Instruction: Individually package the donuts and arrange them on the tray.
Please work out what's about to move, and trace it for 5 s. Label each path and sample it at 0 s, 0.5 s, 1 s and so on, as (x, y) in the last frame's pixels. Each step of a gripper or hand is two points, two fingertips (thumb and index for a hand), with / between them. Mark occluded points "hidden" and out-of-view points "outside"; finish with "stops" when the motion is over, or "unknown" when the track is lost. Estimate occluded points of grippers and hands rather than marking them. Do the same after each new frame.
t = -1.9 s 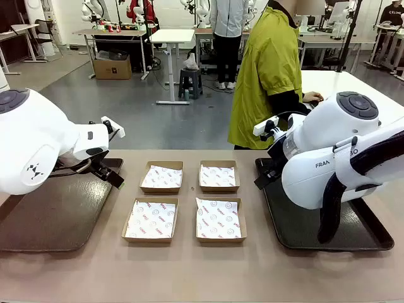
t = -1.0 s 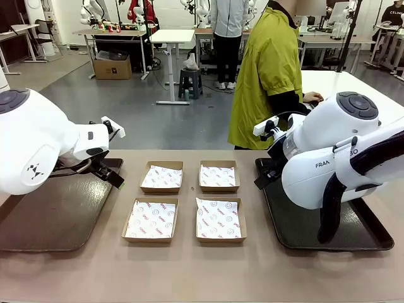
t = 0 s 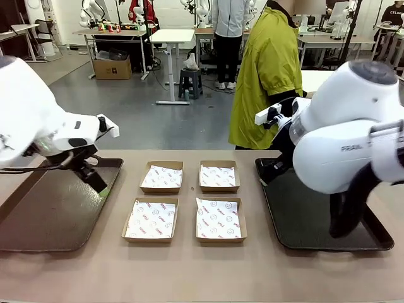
chocolate donut with colorful sprinkles: hidden hidden hidden hidden (257, 112) (215, 117) (200, 133) (201, 134) (201, 136) (202, 137) (210, 129)
red glazed donut: hidden hidden hidden hidden (232, 111) (187, 113) (169, 126) (169, 129) (168, 132) (168, 134) (178, 127)
yellow glazed donut: hidden hidden (316, 97) (290, 100) (250, 103) (218, 108) (208, 121) (206, 121) (205, 122) (203, 123) (212, 116)
dark donut with white and purple sprinkles: hidden hidden hidden hidden (224, 102) (191, 104) (178, 115) (175, 117) (172, 119) (169, 121) (180, 114)
small black serving tray: hidden hidden (319, 106) (288, 109) (242, 110) (202, 116) (187, 129) (186, 131) (186, 132) (185, 134) (195, 127)
hand on the left: outside outside (299, 115)/(297, 122) (259, 110)/(254, 116) (206, 104)/(201, 109) (168, 104)/(161, 108) (152, 114)/(145, 117) (148, 117)/(142, 120) (145, 120)/(138, 124) (141, 122)/(134, 128) (153, 116)/(147, 121)
hand on the right: outside outside (316, 92)/(324, 90) (299, 98)/(308, 99) (268, 104)/(275, 107) (239, 112)/(247, 117) (232, 126)/(241, 132) (231, 126)/(239, 132) (231, 127)/(238, 132) (230, 127)/(237, 131) (238, 119)/(245, 124)
robot's left gripper: (106, 193)/(89, 176) (74, 192)/(57, 173) (78, 195)/(62, 177) (56, 156)/(55, 167) (4, 139)/(15, 170) outside outside stops
robot's right gripper: (285, 166)/(263, 181) (316, 171)/(293, 190) (318, 171)/(294, 190) (328, 163)/(313, 155) (372, 154)/(386, 125) (385, 185)/(393, 158) (388, 185)/(395, 159) stops

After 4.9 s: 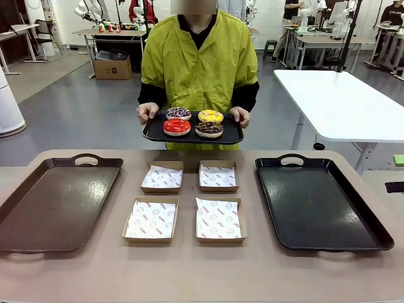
chocolate donut with colorful sprinkles: (209, 130) (217, 126) (218, 126) (216, 126) stops
red glazed donut: (177, 128) (185, 124) (187, 124) stops
yellow glazed donut: (211, 117) (217, 114) stops
dark donut with white and purple sprinkles: (178, 114) (186, 112) stops
small black serving tray: (193, 128) (201, 124) (203, 124) stops
hand on the left: (151, 117)/(145, 121) (160, 114)/(155, 118) stops
hand on the right: (237, 120)/(244, 124) (242, 117)/(249, 122) stops
robot's right gripper: (388, 186)/(395, 160) (388, 186)/(395, 160) (338, 164)/(324, 141) (294, 180)/(265, 171) (270, 188)/(238, 189) (270, 188)/(241, 192) (270, 189)/(240, 193) (258, 212)/(226, 214) (255, 214)/(224, 215) (244, 221)/(235, 221) (239, 220)/(238, 220)

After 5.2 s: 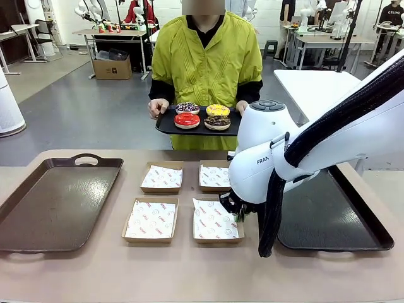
paper-lined cardboard box: (218, 221) (220, 199) (221, 176) (221, 151) (218, 129) (218, 129) (218, 128) (218, 129) (218, 129) (219, 129) (242, 138)
chocolate donut with colorful sprinkles: (217, 122) (216, 122) (214, 121) (213, 120) hidden hidden (205, 101) (214, 119) (217, 128) (217, 129) (240, 138)
red glazed donut: (187, 121) (185, 120) (184, 120) (183, 119) (180, 121) (179, 122) (182, 124) (184, 128) (182, 128) (176, 126) (173, 125)
yellow glazed donut: (218, 111) (216, 110) (215, 108) (214, 107) (212, 108) (211, 109) (211, 111) (211, 115) (211, 115) (206, 114) (204, 114)
dark donut with white and purple sprinkles: (187, 109) (186, 108) (185, 107) (184, 107) (182, 109) (181, 110) (182, 112) (183, 115) (182, 116) (176, 114) (173, 113)
small black serving tray: (203, 121) (201, 120) (200, 119) (199, 119) (197, 119) (196, 121) (199, 123) (201, 127) (199, 127) (191, 125) (188, 124)
hand on the left: (162, 112)/(157, 117) (160, 108)/(155, 113) (159, 104)/(153, 109) (166, 102)/(162, 107) (196, 109)/(203, 110) (198, 105)/(217, 104) (195, 98)/(218, 98) (204, 116)/(222, 119) (185, 107)/(189, 114) (155, 110)/(150, 116) (145, 118)/(141, 123)
hand on the right: (242, 115)/(247, 118) outside outside outside outside outside outside outside outside (228, 112)/(234, 119) (229, 113)/(235, 119)
robot's left gripper: outside outside outside outside outside outside outside outside outside outside (12, 147)/(7, 176)
robot's right gripper: (241, 220)/(235, 220) (238, 218)/(237, 218) (239, 192)/(238, 192) (244, 142)/(243, 142) (242, 123)/(241, 123) (241, 123)/(240, 122) (241, 122)/(240, 122) (241, 122)/(240, 122) (241, 122)/(240, 122) (241, 122)/(240, 122) (269, 122)/(269, 122)

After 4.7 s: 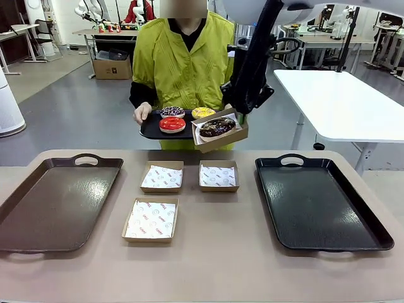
paper-lined cardboard box: (220, 129) (258, 144) (295, 158) (298, 169) (300, 181) (300, 181) (304, 185) (311, 196) (311, 210) (307, 213) (304, 213)
chocolate donut with colorful sprinkles: (218, 129) (255, 145) (292, 160) (293, 172) (295, 184) (295, 184) (299, 188) (307, 200) (307, 214) (303, 217) (299, 217)
red glazed donut: (172, 125) (173, 125) (174, 125) (179, 123) (185, 121) stops
yellow glazed donut: (203, 114) (204, 114) (205, 114) (211, 113) (216, 112) stops
dark donut with white and purple sprinkles: (172, 113) (173, 113) (174, 113) (180, 111) (186, 109) stops
small black serving tray: (188, 124) (189, 124) (189, 124) (195, 123) (201, 122) stops
hand on the left: (145, 118)/(140, 123) (145, 118)/(141, 123) (146, 119)/(141, 123) (152, 116)/(148, 121) (158, 113)/(155, 118) stops
hand on the right: (228, 112)/(234, 119) (230, 115)/(236, 120) (233, 117)/(238, 121) (239, 117)/(243, 122) (244, 117)/(248, 122) stops
robot's left gripper: outside (33, 138)/(20, 164) (89, 146)/(59, 159) (116, 172)/(83, 175) (137, 190)/(104, 192) (139, 193)/(106, 196) (139, 194)/(107, 195) (151, 210)/(118, 208) (155, 223)/(123, 220) (153, 221)/(122, 220) (149, 218)/(118, 218)
robot's right gripper: (242, 122)/(242, 122) (298, 123)/(297, 123) (316, 153)/(316, 153) (321, 179)/(321, 179) (320, 177)/(320, 177) (320, 177)/(320, 177) (321, 178)/(320, 178) (337, 192)/(336, 192) (333, 206)/(333, 206) (329, 212)/(329, 212) (326, 209)/(325, 209)

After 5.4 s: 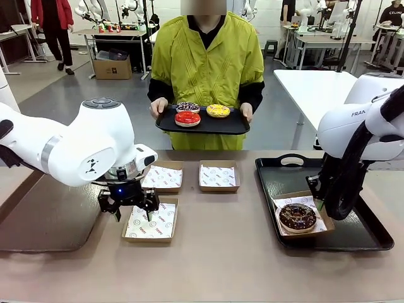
paper-lined cardboard box: (151, 220) (151, 220) (155, 206) (158, 191) (156, 157) (154, 132) stops
red glazed donut: (187, 119) (186, 119) (185, 118) (184, 117) (185, 116) (186, 115) (185, 113) (180, 114) (169, 123) (157, 131) (159, 132)
hand on the left: (160, 111)/(157, 117) (160, 110)/(156, 116) (159, 110)/(155, 115) (158, 109)/(154, 114) (161, 104)/(154, 110) (173, 102)/(170, 109) (188, 107)/(196, 114) (186, 110)/(191, 117) (179, 118)/(178, 125) (172, 127)/(164, 134) (158, 95)/(153, 97)
robot's left gripper: (145, 220)/(126, 220) (144, 221)/(129, 221) (136, 221)/(136, 221) (138, 204)/(138, 204) (129, 148)/(129, 148) (132, 127)/(132, 127) stops
robot's right gripper: (338, 208)/(309, 204) (335, 208)/(311, 205) (340, 205)/(307, 200) (337, 180)/(313, 165) outside outside outside outside stops

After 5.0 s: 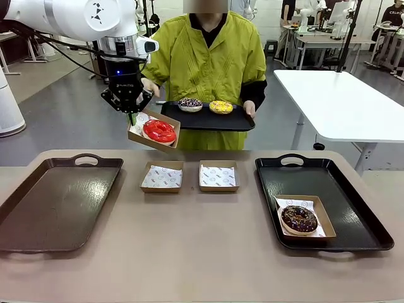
paper-lined cardboard box: (154, 131) (154, 131) (146, 131) (112, 146) (67, 175) (52, 188) (50, 188) (46, 191) (44, 201) (42, 211) (42, 211)
red glazed donut: (159, 132) (159, 132) (151, 133) (118, 149) (74, 178) (59, 191) (57, 191) (53, 194) (51, 204) (49, 213) (50, 213)
yellow glazed donut: (221, 107) (215, 109) (210, 109) (211, 110) (216, 109) (220, 108) stops
dark donut with white and purple sprinkles: (190, 105) (184, 107) (179, 108) (180, 108) (185, 107) (190, 105) stops
small black serving tray: (207, 116) (201, 117) (196, 118) (197, 118) (201, 117) (205, 116) stops
hand on the left: (158, 95)/(153, 97) (158, 110)/(153, 112) (153, 111)/(148, 114) (154, 111)/(149, 115) (158, 108)/(154, 114) (162, 107)/(159, 113) stops
hand on the right: (249, 114)/(253, 117) (242, 114)/(247, 117) (238, 114)/(242, 117) (239, 114)/(243, 117) (243, 114)/(247, 117) (248, 114)/(251, 118) (249, 114)/(252, 118) (249, 114)/(252, 117) outside outside outside
robot's left gripper: (133, 124)/(132, 124) (133, 124)/(132, 124) (132, 124)/(132, 124) (87, 135)/(87, 135) (40, 175)/(39, 175) (26, 181)/(26, 180) (27, 181)/(27, 181) (11, 187)/(10, 187) (15, 209)/(14, 209) stops
robot's right gripper: outside outside outside (370, 169)/(353, 143) (304, 151)/(278, 135) (298, 155)/(271, 143) (299, 153)/(272, 140) (272, 151)/(245, 144) (249, 158)/(223, 154) (247, 166)/(221, 162) (246, 167)/(221, 163)

